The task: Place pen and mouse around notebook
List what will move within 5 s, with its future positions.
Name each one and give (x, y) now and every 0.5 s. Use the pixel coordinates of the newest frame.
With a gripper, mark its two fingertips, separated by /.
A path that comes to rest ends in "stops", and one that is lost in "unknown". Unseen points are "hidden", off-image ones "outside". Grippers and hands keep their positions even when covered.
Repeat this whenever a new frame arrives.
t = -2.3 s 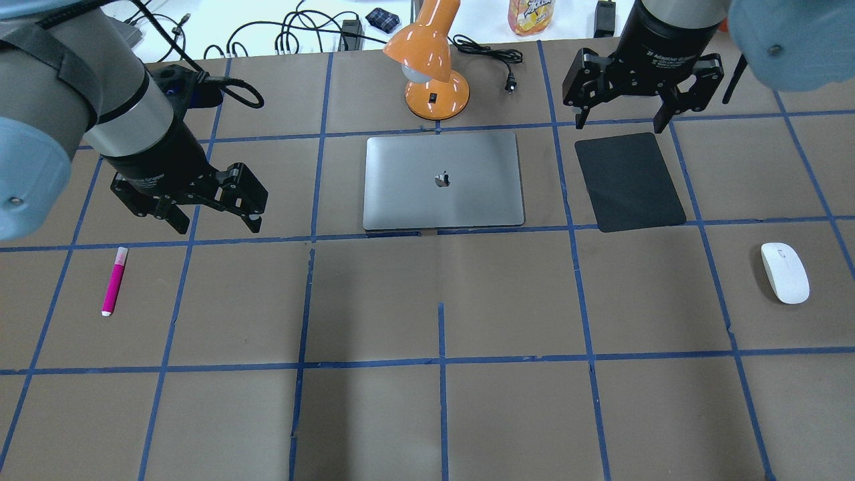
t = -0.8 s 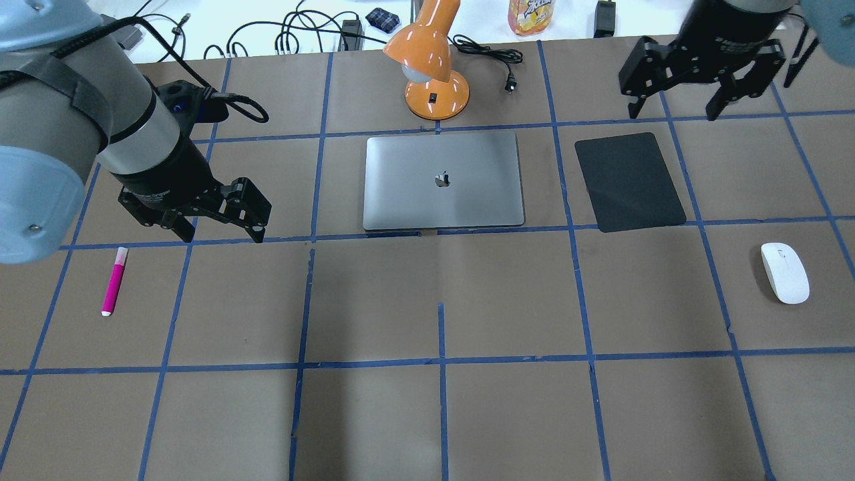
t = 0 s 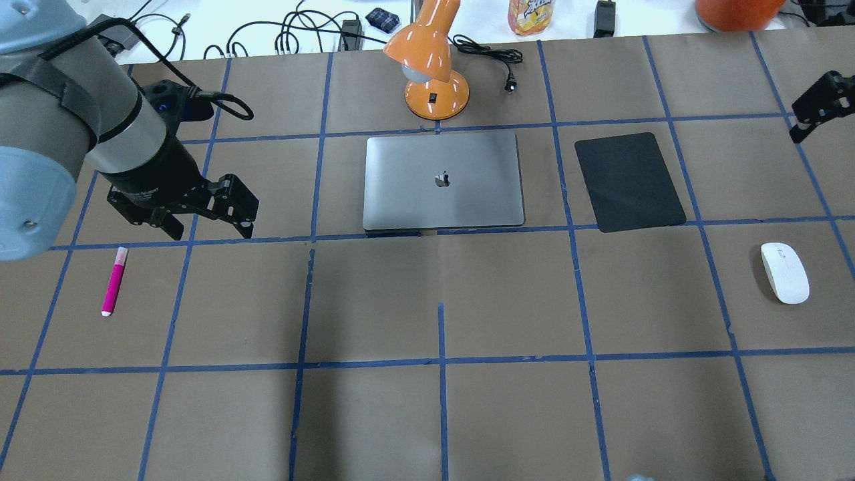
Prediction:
pink marker pen: (115, 281) (115, 281) (115, 281) (115, 281) (115, 281) (115, 281) (115, 281) (113, 280) (109, 279) (99, 273) (147, 255)
white computer mouse: (784, 273) (784, 273) (784, 273) (784, 273) (784, 273) (785, 272) (787, 269) (750, 223) (709, 180) (642, 159) (635, 168)
robot's left gripper: (184, 235)/(247, 233) (112, 250)/(173, 237) (49, 256)/(105, 244) (56, 251)/(107, 244) (83, 268)/(130, 266) (89, 282)/(134, 279) (97, 282)/(132, 280) (112, 282)/(120, 281) (107, 279)/(115, 279) (96, 274)/(104, 273) (135, 253)/(143, 251)
robot's right gripper: (796, 139)/outside (800, 205)/outside (771, 240)/(824, 240) (758, 260)/(808, 260) (763, 271)/(812, 270) (763, 275)/(806, 275) (770, 272)/(803, 272) (761, 229)/(795, 226) (689, 183)/(721, 179) (626, 163)/(656, 160) (614, 174)/(644, 171)

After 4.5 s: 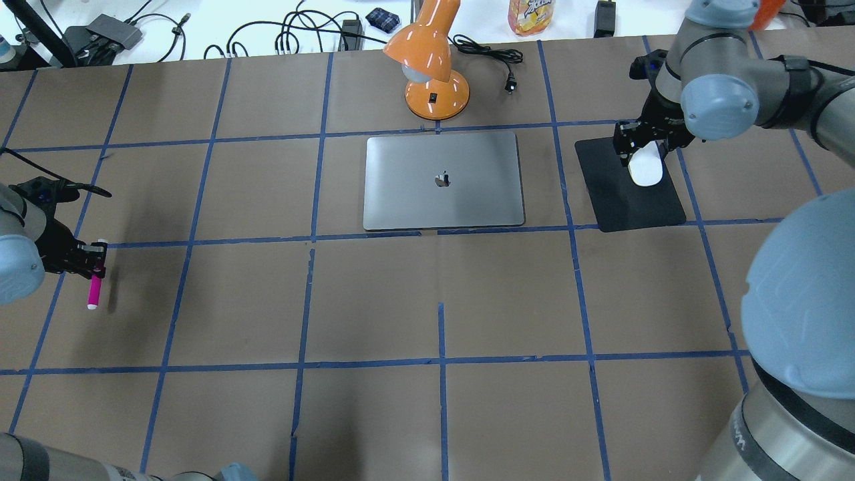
pink marker pen: (98, 274) (145, 256) (195, 240) (264, 246) (333, 253) (393, 254) (429, 259) (439, 269) (440, 275) stops
white computer mouse: (643, 159) (636, 167) (629, 175) stops
robot's left gripper: (95, 274)/(104, 273) (133, 254)/(142, 251) (193, 240)/(201, 236) (266, 238)/(272, 232) (341, 252)/(345, 245) (391, 256)/(394, 248) (430, 262)/(431, 254) (437, 274)/(439, 266) (438, 280)/(439, 271) (427, 282)/(441, 241) (363, 242)/(395, 204)
robot's right gripper: (626, 162)/(657, 160) (614, 173)/(644, 171) (612, 179)/(642, 176) (612, 174)/(658, 170) (634, 153)/(688, 149) (624, 136)/(690, 132) (585, 143)/(658, 141) (579, 138)/(650, 137) (579, 124)/(649, 124) (577, 116)/(649, 116) (578, 115)/(650, 115)

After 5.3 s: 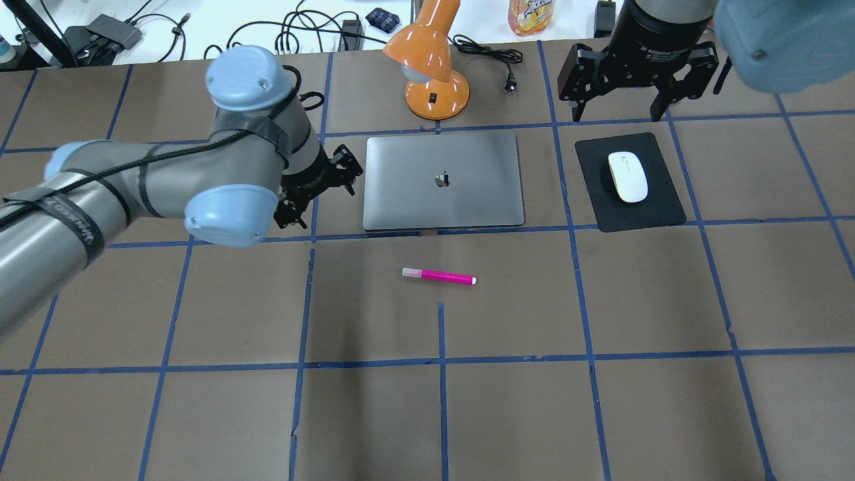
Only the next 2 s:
robot's left gripper: (306, 223)/(348, 193) (211, 195)/(269, 175) (164, 201)/(227, 188) (177, 197)/(240, 184) (204, 193)/(268, 186)

